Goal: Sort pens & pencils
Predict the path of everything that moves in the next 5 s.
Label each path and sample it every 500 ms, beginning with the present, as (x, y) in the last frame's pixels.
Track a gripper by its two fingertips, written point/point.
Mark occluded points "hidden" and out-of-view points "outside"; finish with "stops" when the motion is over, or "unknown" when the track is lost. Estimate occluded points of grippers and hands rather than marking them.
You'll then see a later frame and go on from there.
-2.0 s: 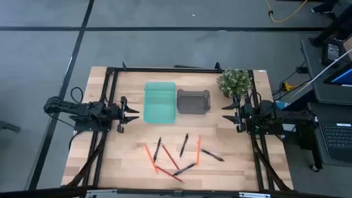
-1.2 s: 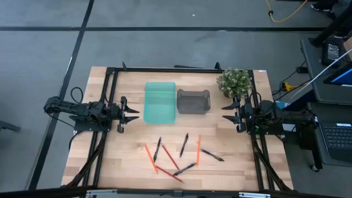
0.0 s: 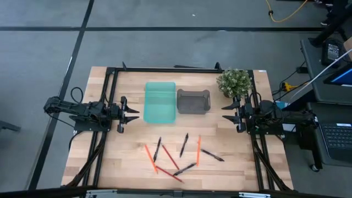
robot's left gripper: (140, 113)/(139, 117) (140, 113)/(139, 117) (140, 113)/(139, 117) (140, 112)/(139, 116) (139, 107)/(138, 112) (145, 117)/(145, 121) (141, 125)/(143, 128) (136, 118)/(138, 122) (132, 114)/(134, 117) (128, 112)/(130, 115) (126, 110)/(128, 113)
robot's right gripper: (222, 116)/(221, 109) (222, 116)/(221, 109) (222, 116)/(222, 109) (223, 113)/(223, 106) (228, 115)/(226, 107) (216, 130)/(214, 123) (206, 149)/(206, 144) (203, 135)/(208, 132) (198, 142)/(203, 140) (196, 147)/(201, 146) (196, 146)/(202, 145)

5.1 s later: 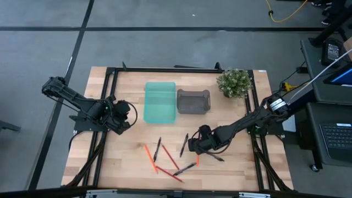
robot's right gripper: (196, 146)/(202, 145) (197, 146)/(203, 145) (204, 155)/(210, 153) (209, 157)/(213, 153) (208, 157)/(212, 152) (209, 158)/(213, 153) (209, 157)/(213, 152) (209, 156)/(212, 152) (210, 155)/(212, 152) (210, 154)/(211, 153) (209, 155)/(210, 154)

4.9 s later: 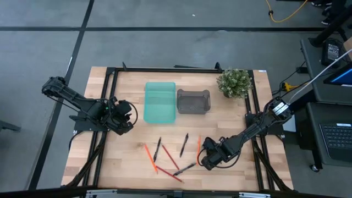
black pen: hidden hidden (189, 120) (185, 105) hidden hidden hidden hidden (193, 97) stops
robot's right gripper: (209, 154)/(210, 154) (208, 144)/(209, 144) (203, 118)/(203, 117) (196, 100)/(196, 99) (193, 102)/(194, 101) (192, 102)/(192, 100) (192, 99)/(192, 97) (186, 123)/(187, 121) (183, 153)/(182, 151) (189, 147)/(187, 145) (187, 146)/(184, 144)

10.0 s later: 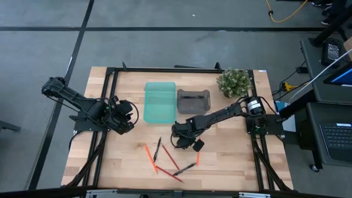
black pen: (185, 142) (186, 142) (185, 142) hidden hidden hidden hidden hidden (193, 96) (192, 98) (192, 100)
robot's right gripper: (185, 143)/(182, 141) (183, 143)/(182, 142) (182, 140)/(181, 140) (182, 140)/(182, 139) (183, 137)/(182, 136) (184, 125)/(184, 124) (188, 105)/(188, 104) (190, 96)/(190, 95) (191, 97)/(191, 96) (191, 100)/(191, 98) (190, 101)/(190, 98)

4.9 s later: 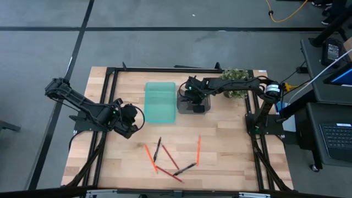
robot's right gripper: (191, 101)/(190, 99) (183, 116)/(182, 114) (190, 158)/(189, 156) (188, 169)/(186, 167) stops

